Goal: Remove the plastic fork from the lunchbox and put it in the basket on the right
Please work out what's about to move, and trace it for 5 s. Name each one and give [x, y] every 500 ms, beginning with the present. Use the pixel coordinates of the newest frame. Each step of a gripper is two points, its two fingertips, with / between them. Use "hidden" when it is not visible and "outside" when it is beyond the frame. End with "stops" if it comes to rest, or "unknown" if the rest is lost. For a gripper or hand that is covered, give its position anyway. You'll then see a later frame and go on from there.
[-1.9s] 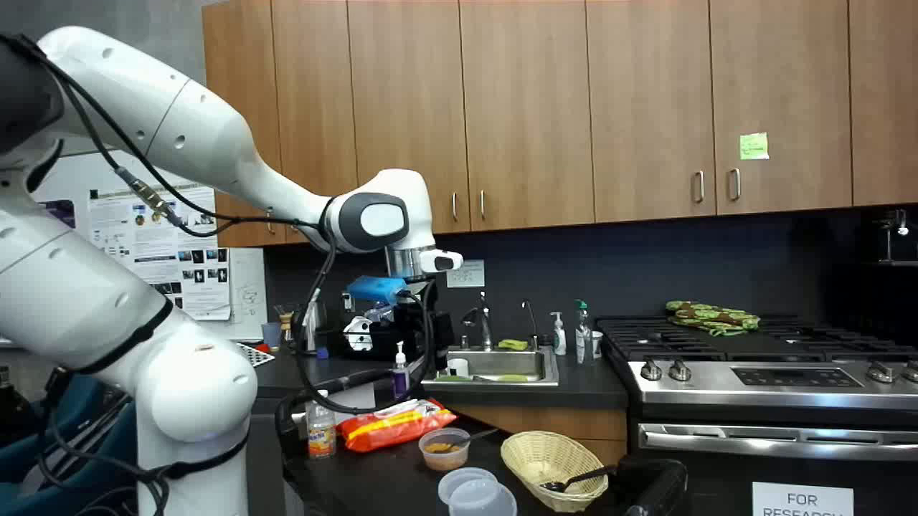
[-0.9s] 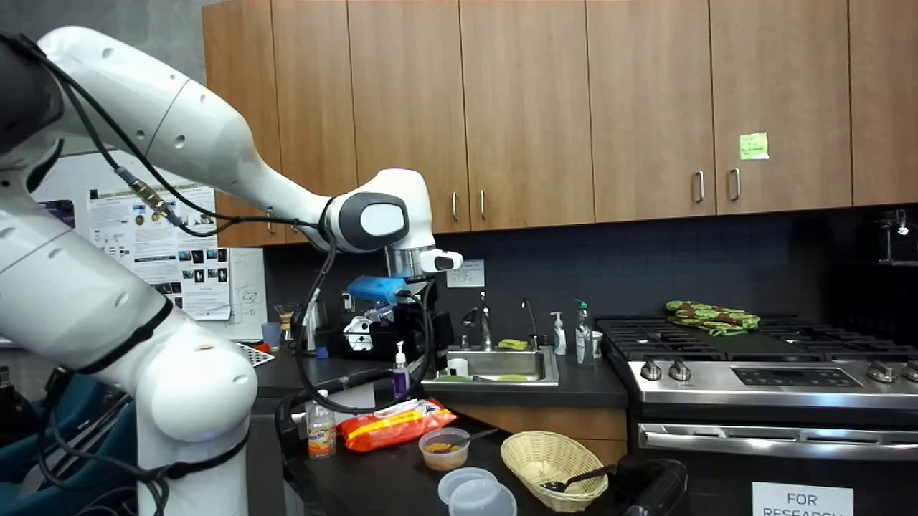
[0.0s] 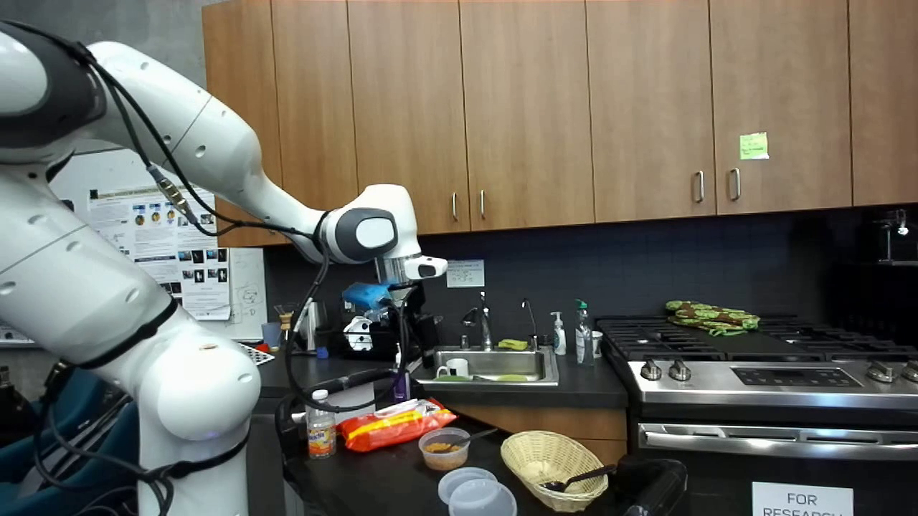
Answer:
gripper: [430, 368]/[409, 358] [417, 380]/[408, 368] [414, 401]/[412, 388] [421, 420]/[421, 404] [430, 422]/[430, 406] [430, 422]/[430, 406] [433, 421]/[433, 404] [456, 413]/[453, 398] [474, 422]/[472, 408] [478, 439]/[476, 425] [475, 447]/[475, 438]

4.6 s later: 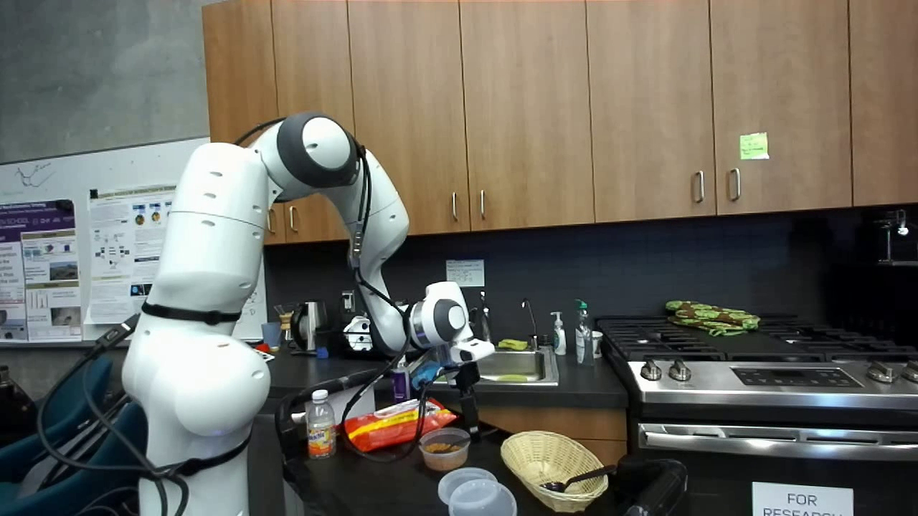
black plastic fork: [469, 439] [468, 438] [468, 437] [474, 428] [476, 419] [464, 420] [456, 421] [481, 407] [506, 402] [531, 409] [550, 428]
gripper: [478, 442]/[477, 428] [474, 446]/[474, 439] [478, 442]/[478, 440] [486, 427]/[486, 425] [498, 406]/[498, 403] [478, 416]/[477, 414] [473, 411]/[472, 409] [495, 404]/[496, 401] [519, 399]/[521, 396] [548, 406]/[551, 404] [572, 427]/[575, 425]

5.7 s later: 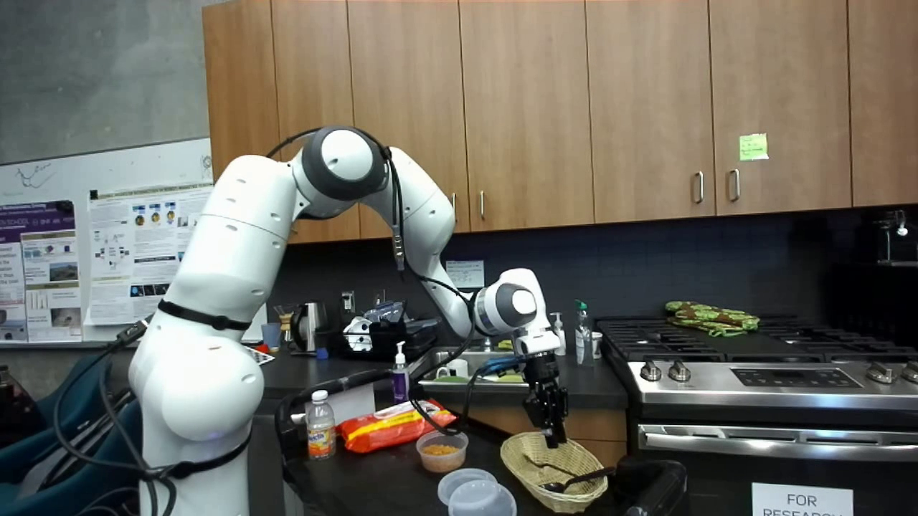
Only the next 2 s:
gripper: [555, 447]/[562, 442] [547, 436]/[564, 424] [512, 406]/[521, 393] [489, 392]/[485, 380] [484, 384]/[469, 375]

